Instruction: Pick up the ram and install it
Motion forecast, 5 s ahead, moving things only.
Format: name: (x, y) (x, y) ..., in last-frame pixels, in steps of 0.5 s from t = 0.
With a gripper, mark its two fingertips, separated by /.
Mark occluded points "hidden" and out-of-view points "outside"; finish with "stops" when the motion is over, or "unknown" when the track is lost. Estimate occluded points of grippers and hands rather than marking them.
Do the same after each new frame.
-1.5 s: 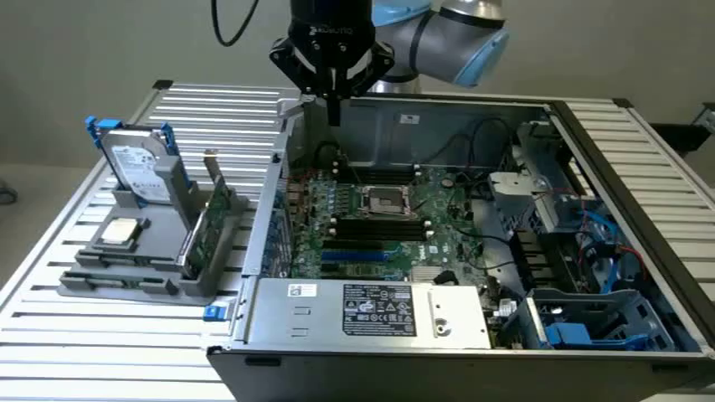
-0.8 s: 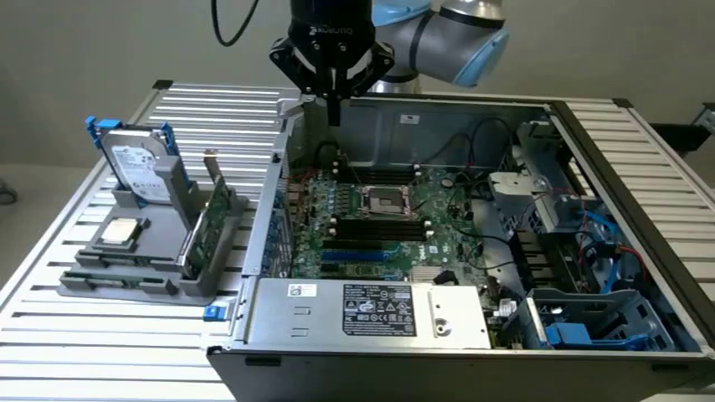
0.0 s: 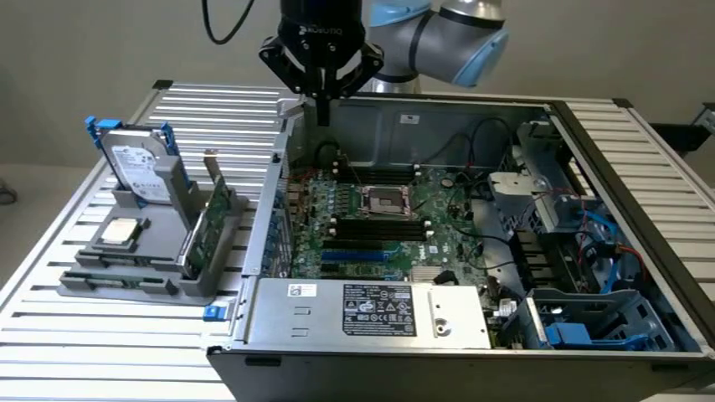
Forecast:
gripper: (326, 120)/(325, 120) (305, 121)/(304, 121) (284, 122)/(283, 121) (265, 124)/(265, 124) (246, 126)/(246, 126) (228, 127)/(227, 127) (209, 128)/(209, 127) (190, 128)/(190, 128) (172, 129)/(171, 129) (153, 133)/(153, 133) (135, 139)/(135, 139)

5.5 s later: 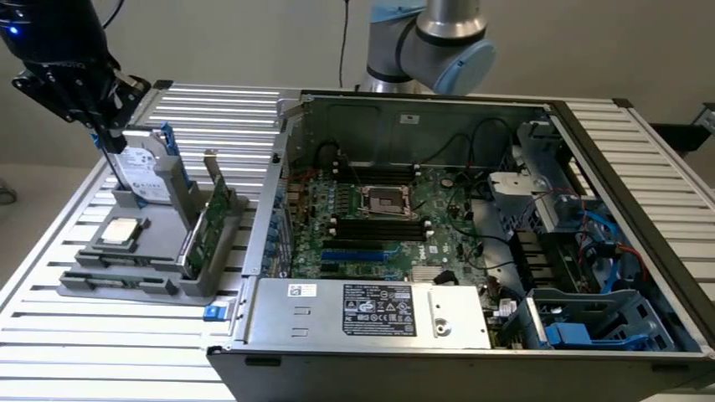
gripper: (118, 147)/(118, 147) (108, 157)/(107, 157) (101, 163)/(101, 163) (99, 165)/(99, 165) stops

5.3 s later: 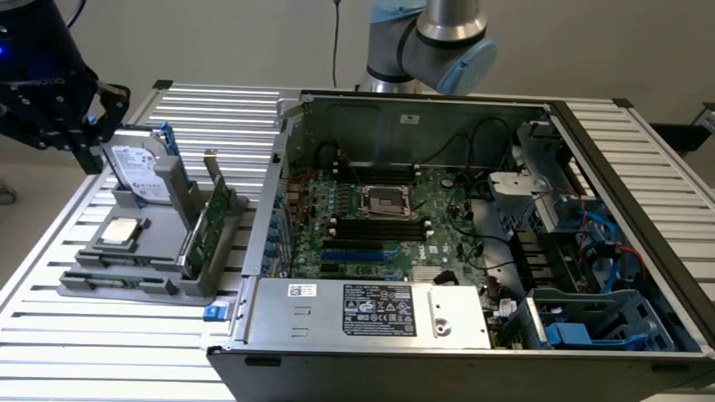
gripper: (95, 168)/(94, 168) (94, 169)/(94, 169) (94, 170)/(93, 170) (94, 171)/(93, 171) (94, 172)/(93, 172) (94, 174)/(93, 174) (94, 175)/(93, 175) (94, 176)/(94, 177) (95, 178)/(94, 178) stops

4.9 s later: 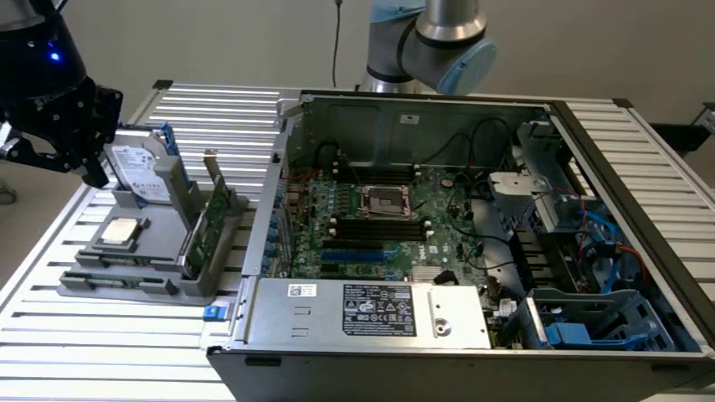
gripper: (97, 182)/(96, 183) (98, 185)/(98, 185) (99, 186)/(99, 187) (98, 188)/(97, 188) (100, 187)/(89, 199) (100, 191)/(85, 207) (98, 196)/(83, 212) (98, 202)/(83, 218) (100, 207)/(85, 223) (102, 212)/(88, 229) (104, 218)/(91, 234)

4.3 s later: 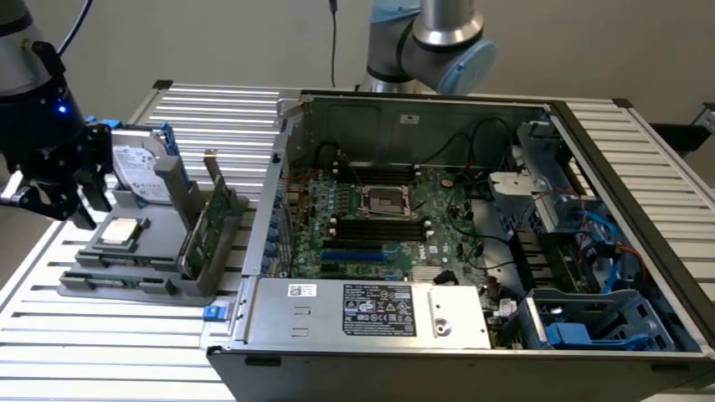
gripper: (101, 210)/(87, 227) (103, 215)/(89, 232) (106, 221)/(92, 237) (108, 227)/(94, 243) (109, 232)/(97, 249) (111, 238)/(98, 255) (112, 245)/(100, 262) (113, 252)/(101, 269) (115, 258)/(103, 275) (117, 262)/(105, 279) (119, 265)/(107, 282)

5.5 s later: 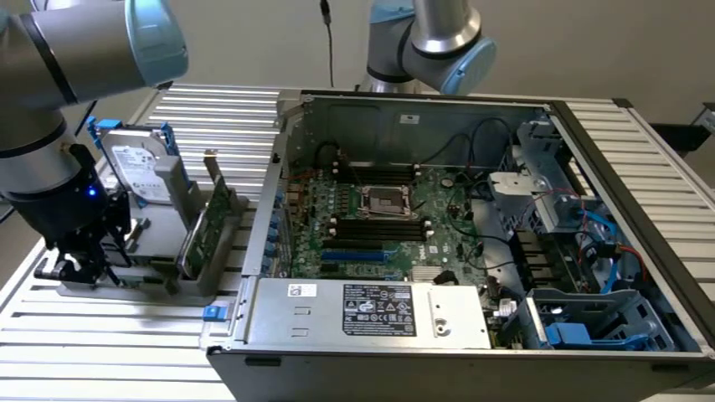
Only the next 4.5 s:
gripper: (121, 267)/(110, 284) (124, 269)/(114, 286) (127, 273)/(118, 290) (129, 274)/(119, 291) (128, 274)/(119, 291) (127, 274)/(117, 292) (126, 277)/(119, 289) stops

